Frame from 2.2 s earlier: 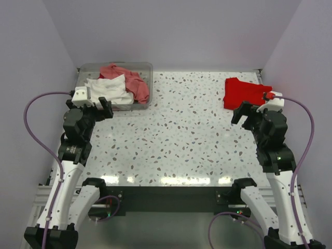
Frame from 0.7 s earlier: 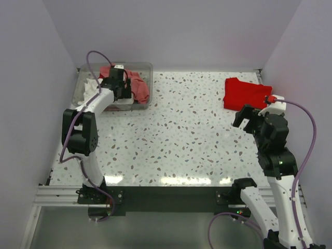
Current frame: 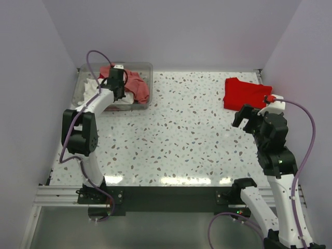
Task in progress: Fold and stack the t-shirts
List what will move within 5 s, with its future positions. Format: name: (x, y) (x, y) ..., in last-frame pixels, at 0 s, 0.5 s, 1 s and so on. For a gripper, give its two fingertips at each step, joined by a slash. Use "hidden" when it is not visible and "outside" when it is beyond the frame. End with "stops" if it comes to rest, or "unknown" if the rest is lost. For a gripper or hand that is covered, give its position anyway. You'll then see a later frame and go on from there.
white printed t-shirt: (107, 92) (110, 86) (117, 79) (138, 92) (173, 132) (177, 135) stops
robot's left gripper: (118, 95)/(118, 95) (102, 61)/(102, 61) (91, 24)/(91, 24) (122, 27)/(122, 27) (177, 78)/(191, 84) (159, 118)/(174, 125) (164, 159)/(174, 165) (163, 171)/(171, 176) (162, 175)/(169, 179) (162, 178)/(164, 180) (155, 163)/(155, 163)
robot's right gripper: (237, 113)/(258, 117) (236, 113)/(257, 118) (237, 110)/(258, 114) (234, 108)/(255, 112) (230, 112)/(250, 117) (215, 126)/(229, 132) (213, 125)/(227, 131) (213, 126)/(227, 132) stops

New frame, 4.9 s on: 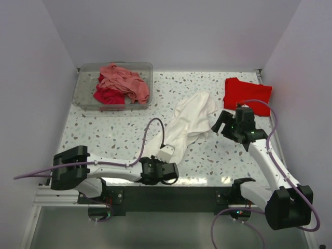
white printed t-shirt: (177, 134) (175, 129) (167, 129) (165, 129) (163, 129) (162, 129) (161, 122) (169, 115) (168, 127) (163, 133) (163, 133)
robot's left gripper: (157, 169)/(157, 169) (129, 128)/(130, 128) (114, 122)/(114, 122) (110, 122)/(110, 122) (110, 122)/(110, 122) (110, 122)/(110, 122) (104, 103)/(104, 102) (96, 74)/(97, 74) (105, 96)/(106, 96) (107, 105)/(107, 105) (108, 108)/(108, 108)
robot's right gripper: (212, 128)/(227, 134) (209, 131)/(222, 137) (202, 135)/(212, 139) (197, 136)/(205, 138) (192, 137)/(197, 138) (192, 137)/(192, 137) (219, 105)/(219, 105) (252, 89)/(252, 89) (211, 107)/(221, 108) (211, 123)/(224, 127) (209, 119)/(219, 122)

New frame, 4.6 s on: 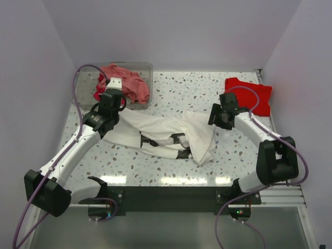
white printed t-shirt: (163, 133) (163, 133) (163, 133) (164, 133) (171, 121) (187, 108) (193, 123) (187, 128) (195, 105) (205, 116) (191, 142)
robot's left gripper: (107, 106)/(107, 106) (108, 108)/(108, 108) (108, 108)/(108, 108) (107, 108)/(108, 108) (104, 96)/(105, 96) (81, 71)/(82, 71) (74, 77)/(74, 77) (113, 81)/(113, 81) (94, 76)/(95, 76) (70, 75)/(71, 75) (115, 85)/(115, 85)
robot's right gripper: (210, 124)/(221, 127) (208, 118)/(218, 121) (210, 117)/(217, 119) (212, 117)/(212, 117) (233, 87)/(233, 87) (289, 69)/(289, 69) outside (263, 56)/(263, 56) (294, 56)/(294, 56) outside (266, 56)/(266, 56)

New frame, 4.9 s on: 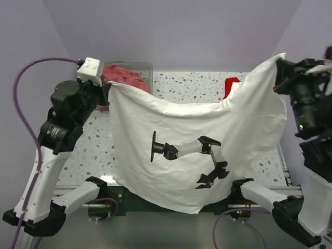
white printed t-shirt: (191, 143) (191, 137) (190, 133) (190, 133) (190, 132) (190, 129) (190, 125) stops
robot's left gripper: (110, 83)/(110, 83) (110, 74)/(130, 76) (106, 100)/(125, 98) (111, 134)/(128, 128) (116, 143)/(132, 136) (114, 144)/(130, 138) (115, 132)/(130, 126) (113, 131)/(129, 125) (112, 146)/(126, 140) (118, 148)/(122, 146) (119, 146)/(121, 145)
robot's right gripper: (278, 57)/(278, 57) (229, 50)/(244, 53) (218, 91)/(235, 96) (196, 119)/(212, 122) (192, 121)/(207, 123) (193, 112)/(208, 115) (192, 108)/(207, 110) (190, 104)/(206, 106) (195, 109)/(211, 111) (197, 112)/(214, 114) (201, 117)/(218, 119)

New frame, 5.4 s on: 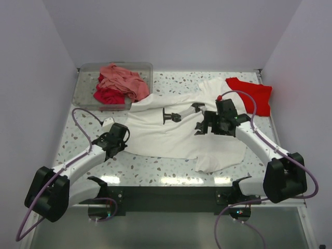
white printed t-shirt: (190, 125) (190, 124) (190, 121) (190, 117) stops
robot's left gripper: (120, 145)/(120, 145) (120, 138)/(120, 138) (116, 129)/(116, 129) (117, 120)/(117, 120) (119, 119)/(119, 119) (119, 118)/(119, 118) (120, 118)/(120, 118) (120, 118)/(120, 118) (122, 115)/(122, 115) stops
robot's right gripper: (204, 131)/(221, 132) (203, 136)/(220, 138) (200, 135)/(217, 138) (194, 117)/(210, 119) (207, 137)/(222, 139) (205, 145)/(215, 148) (211, 147)/(211, 147) (217, 144)/(217, 144) (195, 112)/(206, 114) (205, 136)/(218, 138) (211, 140)/(219, 143)

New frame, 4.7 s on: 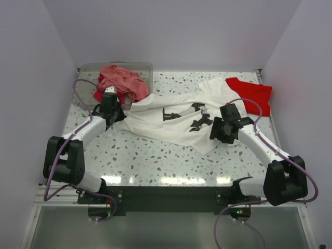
robot's right gripper: (211, 138)/(222, 141) (211, 141)/(218, 144) (215, 142)/(215, 142) (188, 134)/(196, 134) (189, 130)/(203, 131) (202, 140)/(211, 144) (201, 138)/(207, 141) (203, 133)/(208, 135) (201, 134)/(207, 139) (201, 131)/(205, 137) (203, 131)/(206, 136)

